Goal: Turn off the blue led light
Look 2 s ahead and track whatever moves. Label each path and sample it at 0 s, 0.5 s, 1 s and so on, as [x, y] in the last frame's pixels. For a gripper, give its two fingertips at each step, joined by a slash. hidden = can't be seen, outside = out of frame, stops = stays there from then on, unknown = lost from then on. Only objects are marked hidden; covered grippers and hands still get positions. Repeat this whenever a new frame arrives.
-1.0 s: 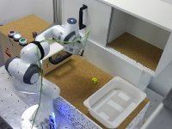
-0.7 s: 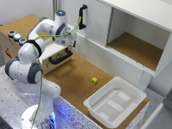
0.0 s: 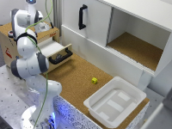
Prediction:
gripper: [36, 27]/[26, 30] [26, 25]/[17, 29] [23, 26]/[16, 29] [18, 29]/[17, 30] [18, 30]/[18, 30]

